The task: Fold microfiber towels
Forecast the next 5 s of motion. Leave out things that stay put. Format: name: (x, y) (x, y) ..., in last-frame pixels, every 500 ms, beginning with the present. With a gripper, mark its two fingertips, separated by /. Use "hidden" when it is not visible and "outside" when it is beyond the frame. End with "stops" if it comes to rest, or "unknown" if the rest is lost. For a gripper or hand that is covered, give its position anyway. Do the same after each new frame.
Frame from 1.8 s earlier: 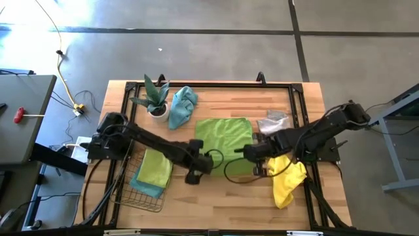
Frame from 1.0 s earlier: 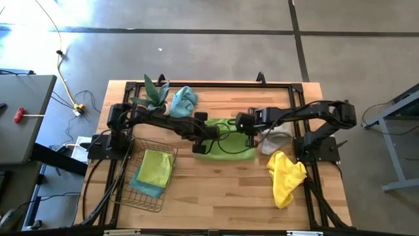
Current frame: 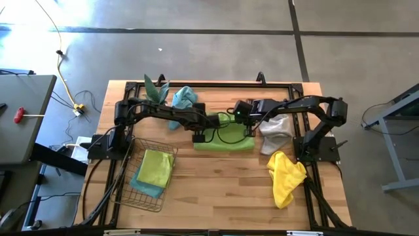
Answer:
green microfiber towel: (224, 132) (224, 130) (224, 128) (224, 127) (224, 127) (225, 132) (227, 144) stops
robot's left gripper: (201, 122)/(201, 122) (200, 119)/(200, 119) (202, 113)/(202, 113) (202, 110)/(202, 111) (202, 114)/(203, 120) (202, 135)/(203, 140) (208, 152)/(209, 158) (204, 142)/(205, 148) (201, 144)/(202, 150) stops
robot's right gripper: (245, 120)/(245, 120) (245, 113)/(245, 113) (246, 109)/(246, 109) (243, 110)/(244, 106) (240, 125)/(241, 120) (244, 135)/(245, 131) (245, 129)/(247, 124) (249, 137)/(253, 131) (246, 137)/(250, 132) (242, 143)/(246, 139) (246, 143)/(247, 143)

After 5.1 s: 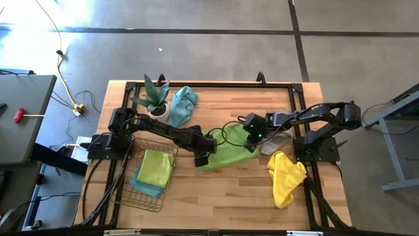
robot's left gripper: (201, 145)/(202, 151) (202, 146)/(203, 152) (200, 155)/(201, 161) (198, 159)/(198, 166) (190, 167)/(190, 174) (187, 164)/(187, 171) (187, 164)/(188, 171) (190, 157)/(191, 163) (205, 146)/(207, 152) (204, 141)/(208, 147) (208, 128)/(213, 134)
robot's right gripper: (247, 143)/(247, 143) (256, 131)/(256, 131) (245, 140)/(245, 140) (229, 149)/(229, 149) (223, 146)/(223, 146) (215, 152)/(219, 148) (222, 146)/(225, 140) (247, 146)/(250, 139) (237, 149)/(240, 144) (235, 145)/(237, 139) (236, 146)/(238, 142)

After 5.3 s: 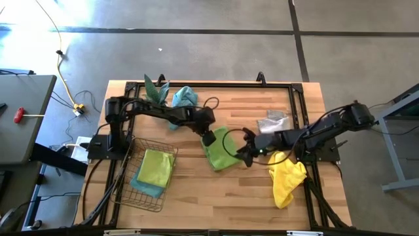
green microfiber towel: (221, 149) (222, 154) (222, 160) (221, 161) (221, 161) (222, 162) (224, 163) (226, 164) (228, 165) (219, 171) (200, 172)
robot's left gripper: (209, 130)/(213, 136) (206, 136)/(209, 144) (206, 159)/(209, 166) (202, 146)/(207, 154) (204, 147)/(208, 154) (204, 146)/(209, 152) (205, 147)/(212, 154) (212, 153)/(219, 159) (216, 158)/(218, 160) (212, 162)/(212, 162) (193, 162)/(193, 162)

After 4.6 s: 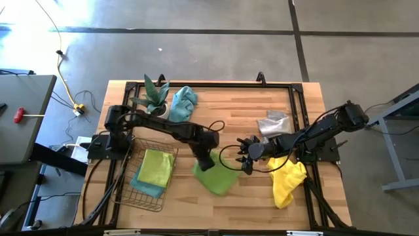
green microfiber towel: (216, 172) (194, 172) (178, 176) (152, 198) (146, 195) (140, 193) (142, 186) (148, 179) (152, 174) stops
robot's left gripper: (206, 163)/(206, 163) (191, 163)/(191, 163) (173, 169)/(173, 170) (145, 188)/(145, 188) (136, 188)/(136, 189) (127, 186)/(126, 186) (136, 173)/(136, 173) (151, 162)/(150, 163) (155, 152)/(153, 160) (172, 133)/(176, 142) (189, 110)/(194, 115)

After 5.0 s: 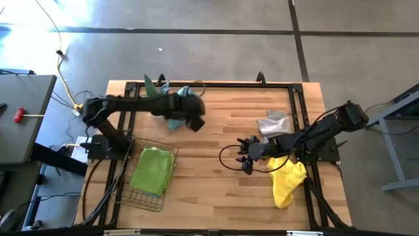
light blue microfiber towel: (182, 107) (181, 108) (182, 111) (187, 123) (206, 146) (211, 152) stops
robot's left gripper: (189, 111)/(194, 116) (183, 106)/(188, 110) (182, 107)/(185, 109) (187, 125)/(188, 126) (212, 160)/(212, 161) (215, 174)/(215, 176) (215, 175)/(215, 182) (216, 155)/(218, 162) (215, 158)/(217, 165) (209, 155)/(211, 160) (209, 157)/(209, 157)
robot's right gripper: (236, 160)/(238, 154) (236, 160)/(238, 154) (236, 160)/(238, 154) (236, 160)/(238, 154) (236, 160)/(238, 154) (235, 160)/(237, 154) (234, 150)/(237, 145) (235, 149)/(237, 144) (236, 148)/(238, 142) stops

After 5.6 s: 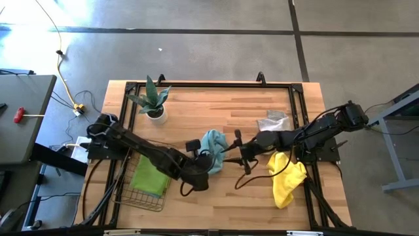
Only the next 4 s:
light blue microfiber towel: (212, 153) (212, 154) (209, 154) (204, 156) (199, 157) (198, 156) (209, 150) (221, 136) (222, 111)
robot's left gripper: (210, 162)/(210, 162) (213, 157)/(213, 157) (211, 160)/(211, 160) (204, 153)/(204, 153) (201, 147)/(201, 147) (200, 148)/(200, 148) (201, 145)/(201, 145) (203, 128)/(203, 128) (197, 95)/(197, 95)
robot's right gripper: (223, 160)/(221, 153) (215, 157)/(214, 149) (209, 143)/(209, 136) (211, 141)/(211, 136) (218, 145)/(218, 141) (222, 142)/(222, 139) (239, 134)/(239, 134) (256, 124)/(256, 124) (250, 90)/(250, 90)

